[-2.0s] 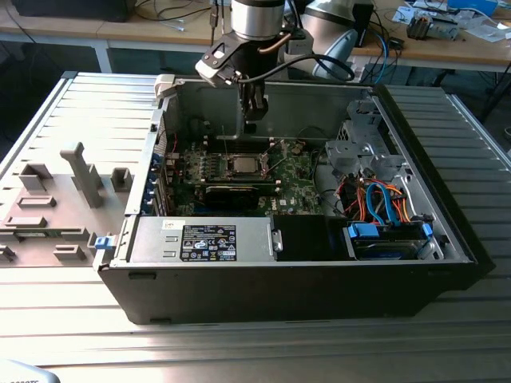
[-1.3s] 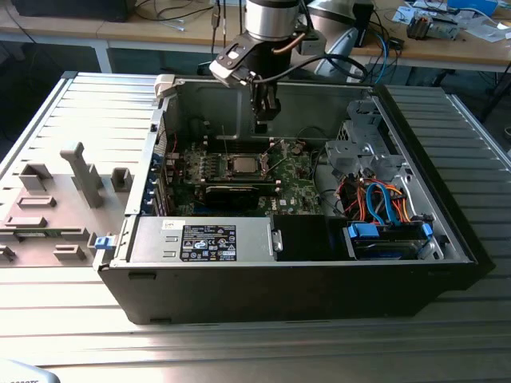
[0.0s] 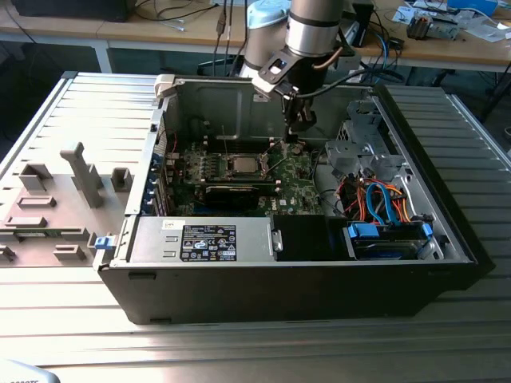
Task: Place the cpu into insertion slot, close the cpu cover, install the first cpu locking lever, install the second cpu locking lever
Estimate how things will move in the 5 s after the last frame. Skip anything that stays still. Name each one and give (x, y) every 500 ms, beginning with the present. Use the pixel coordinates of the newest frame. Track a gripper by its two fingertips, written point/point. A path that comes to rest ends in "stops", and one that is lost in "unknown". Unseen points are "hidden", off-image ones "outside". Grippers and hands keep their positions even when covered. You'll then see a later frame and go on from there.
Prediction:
metal CPU socket cover: (275, 155) (275, 155) (275, 155) (275, 155) (273, 153) (268, 151) (266, 150) (263, 152) (259, 154) (254, 156) (249, 159)
gripper: (288, 140)/(288, 140) (295, 144)/(295, 144) (297, 148)/(297, 148) (296, 147)/(296, 147) (291, 147)/(291, 147) (280, 147)/(280, 147) (277, 147)/(277, 147) (277, 147)/(277, 147) (271, 147)/(271, 147) (265, 147)/(265, 147) (254, 149)/(254, 148)

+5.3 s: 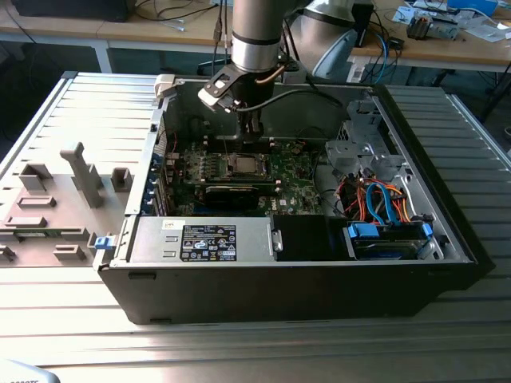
gripper: (247, 150)/(247, 150) (244, 152)/(244, 151) (242, 153)/(242, 153) (240, 156)/(240, 156) (240, 159)/(240, 159) (240, 161)/(240, 160) (240, 161)/(240, 161) (240, 162)/(240, 161) (239, 162)/(239, 162) (239, 162)/(239, 162) (244, 159)/(244, 159)

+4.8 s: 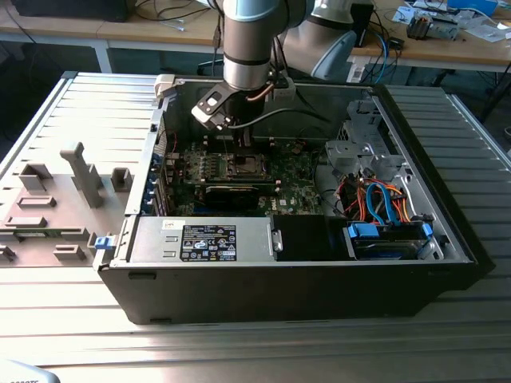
gripper: (241, 161)/(241, 161) (247, 157)/(247, 157) (248, 152)/(248, 152) stops

